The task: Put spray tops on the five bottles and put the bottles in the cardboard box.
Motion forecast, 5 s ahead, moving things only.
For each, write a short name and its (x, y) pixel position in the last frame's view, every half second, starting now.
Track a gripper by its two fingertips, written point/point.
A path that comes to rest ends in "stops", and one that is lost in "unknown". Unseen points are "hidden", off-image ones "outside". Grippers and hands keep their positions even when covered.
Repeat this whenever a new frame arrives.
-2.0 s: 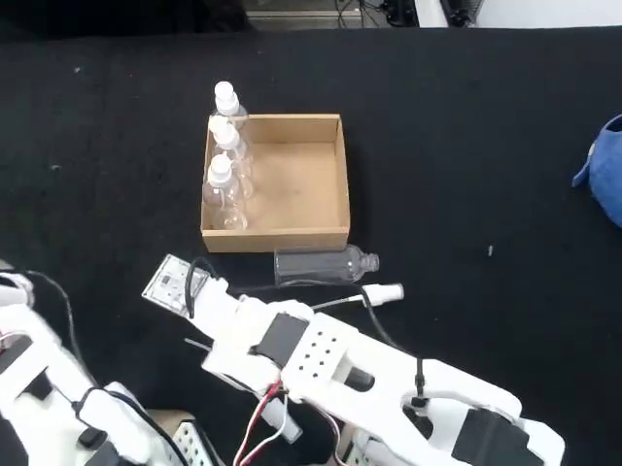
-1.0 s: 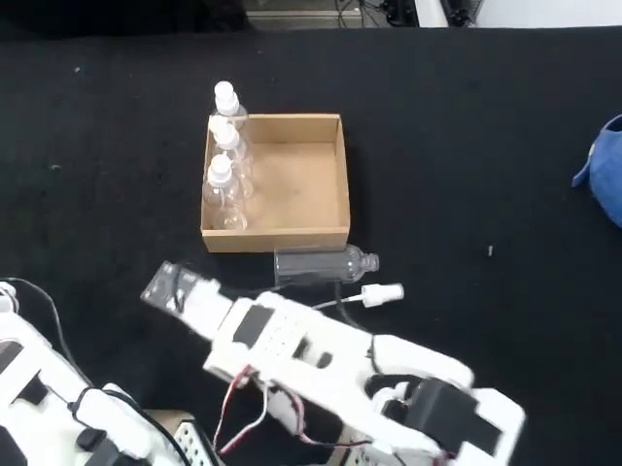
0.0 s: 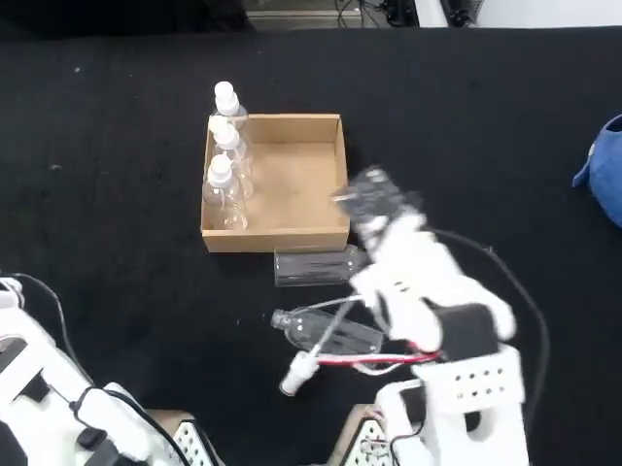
white spray top with dip tube: (323, 341) (347, 398) (347, 404) hidden hidden hidden hidden (348, 420) (344, 384) (340, 354) hidden
left gripper: (0, 294)/(10, 285) (0, 256)/(6, 245) (0, 259)/(5, 247) (0, 296)/(8, 286) (0, 307)/(8, 298) (0, 309)/(7, 300) (0, 309)/(7, 300) (0, 309)/(7, 300) (0, 309)/(7, 300) (5, 304)/(12, 295) (29, 277)/(40, 269)
right gripper: (362, 285)/(373, 283) (408, 293)/(428, 285) (335, 355)/(343, 334) (307, 406)/(309, 381) (305, 415)/(308, 389) (307, 414)/(311, 386) (307, 417)/(309, 390) (315, 428)/(317, 410) (312, 388)/(316, 370) (323, 344)/(331, 328) (394, 290)/(407, 280)

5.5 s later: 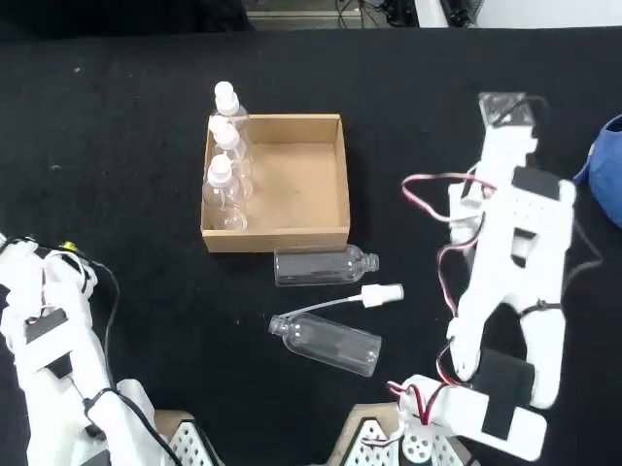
clear plastic bottle: (328, 343) (328, 343) (328, 343) (328, 343) (293, 344) (259, 343) (226, 342) (219, 345) (218, 350) (210, 348) (170, 319)
left gripper: (53, 251)/(67, 244) (53, 250)/(67, 243) (53, 250)/(67, 243) (53, 250)/(67, 243) (53, 250)/(67, 243) (42, 257)/(56, 248) (31, 263)/(45, 254) (18, 270)/(28, 261) (3, 278)/(9, 268) stops
right gripper: (465, 236)/(483, 231) (459, 239)/(490, 229) (428, 315)/(433, 289) (387, 349)/(383, 328) (340, 351)/(338, 332) (307, 354)/(311, 333) (274, 357)/(283, 335) (247, 365)/(262, 335) (221, 375)/(242, 335) (206, 372)/(230, 335) (165, 342)/(195, 311)

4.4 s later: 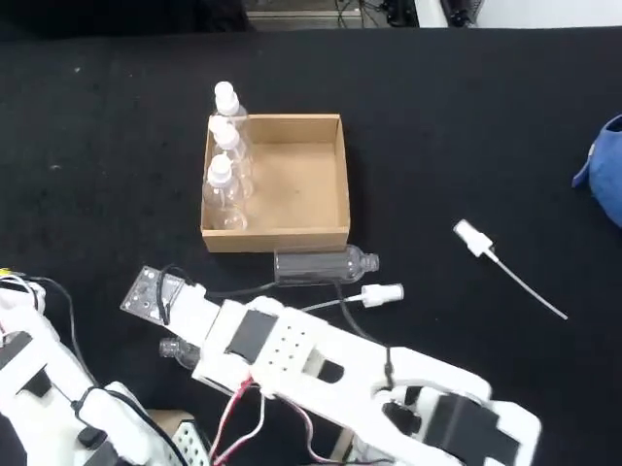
clear plastic bottle: (218, 354) (178, 325) (159, 306) (155, 296) (151, 287) (151, 287) (152, 287) (143, 283) (123, 277) (114, 285) (114, 295)
left gripper: (0, 280)/(5, 270) (0, 280)/(5, 270) (16, 274)/(25, 263) (43, 265)/(59, 251) (65, 258)/(88, 239) (73, 271)/(112, 244) (95, 296)/(155, 263) (106, 299)/(169, 281) (93, 293)/(147, 291) (80, 294)/(125, 299) (84, 286)/(129, 297)
right gripper: (214, 378)/(237, 340) (174, 348)/(202, 316) (180, 320)/(210, 291) (217, 293)/(247, 264) (275, 263)/(306, 238) (363, 240)/(396, 229) (385, 238)/(418, 230) (387, 239)/(420, 231) (389, 240)/(422, 236) (395, 240)/(428, 239) (398, 239)/(431, 239)

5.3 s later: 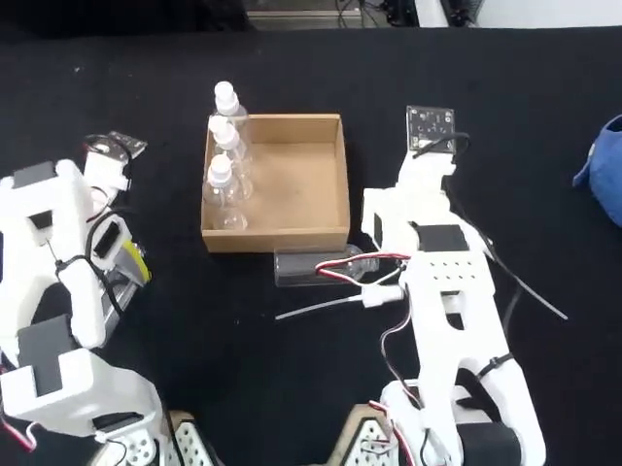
white spray top with dip tube: (501, 262) (501, 262) (501, 262) (501, 262) (501, 262) (501, 262) (501, 262) (497, 263) (489, 264) (486, 243) (492, 189)
clear plastic bottle: (114, 295) (114, 295) (104, 293) (34, 303) (29, 308) (63, 297) (85, 294) (86, 294) (88, 292) (91, 284) (94, 267)
left gripper: (99, 272)/(148, 286) (101, 274)/(145, 294) (89, 279)/(131, 298) (23, 286)/(66, 301) (19, 293)/(63, 306) (50, 283)/(95, 291) (69, 278)/(115, 282) (70, 278)/(117, 282) (73, 274)/(121, 278) (77, 262)/(125, 265) (80, 240)/(129, 242)
right gripper: (398, 239)/(431, 239) (398, 239)/(431, 239) (398, 239)/(431, 239) (398, 239)/(431, 239) (400, 240)/(433, 240) (412, 230)/(448, 225) (444, 230)/(481, 215) (461, 242)/(491, 226) (463, 248)/(486, 234) (467, 227)/(487, 218) (482, 177)/(505, 177)

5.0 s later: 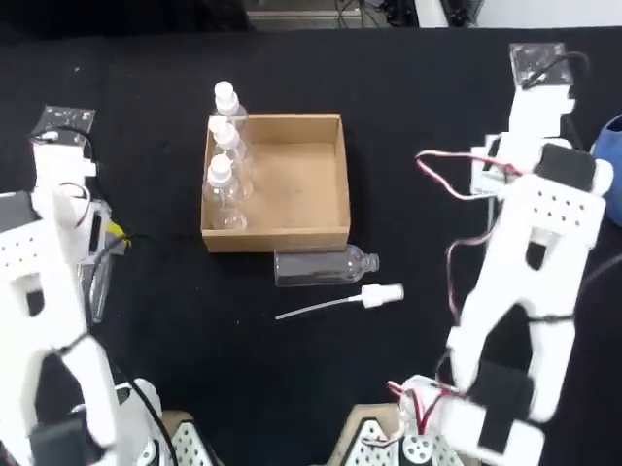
white spray top with dip tube: (492, 189) (483, 150) (527, 93) (439, 80) (369, 83) (330, 120) (311, 169) (311, 197) (306, 198) (315, 187) (339, 163)
clear plastic bottle: (94, 267) (99, 219) (234, 190) (281, 208) (307, 221) (304, 225) (303, 225) (303, 225) (304, 224) (313, 214) (334, 190)
left gripper: (80, 240)/(129, 242) (82, 197)/(133, 198) (220, 157)/(281, 198) (267, 172)/(325, 213) (294, 184)/(349, 223) (290, 187)/(346, 226) (290, 187)/(345, 226) (290, 187)/(345, 226) (292, 188)/(347, 226) (303, 178)/(356, 215) (325, 150)/(378, 186)
right gripper: (482, 177)/(505, 177) (476, 115)/(515, 124) (527, 50)/(573, 68) (432, 40)/(487, 41) (355, 47)/(411, 38) (311, 96)/(360, 82) (292, 151)/(339, 124) (294, 167)/(332, 141) (303, 158)/(319, 148) (358, 155)/(373, 148) (471, 163)/(489, 159)

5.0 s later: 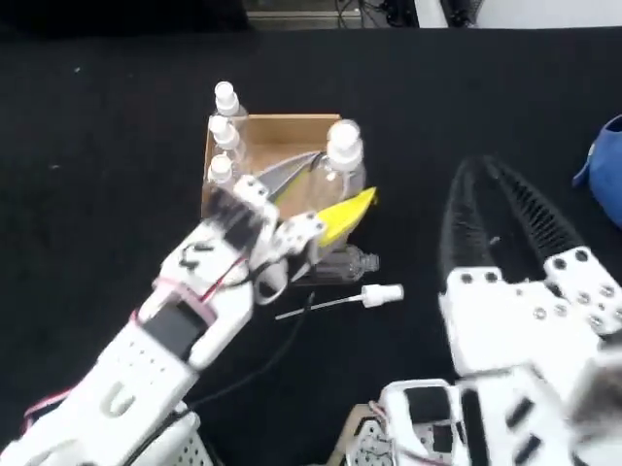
white spray top with dip tube: (337, 165) (371, 129) (355, 121) (343, 123) (342, 128) (342, 131) (335, 148) (329, 149) (318, 149) (316, 152) (316, 156)
clear plastic bottle: (332, 192) (362, 158) (348, 146) (338, 146) (336, 151) (338, 154) (333, 171) (329, 172) (320, 173) (319, 176) (319, 180)
left gripper: (324, 152)/(376, 188) (351, 122)/(400, 155) (335, 113)/(383, 141) (324, 114)/(371, 139) (323, 120)/(367, 145) (325, 121)/(369, 146) (318, 134)/(363, 157) (311, 140)/(356, 158) (300, 143)/(346, 158) (299, 147)/(344, 162) (299, 152)/(343, 167)
right gripper: (467, 161)/(486, 157) (521, 190)/(537, 186) (493, 220)/(508, 218) (472, 232)/(486, 232) (464, 233)/(477, 234) stops

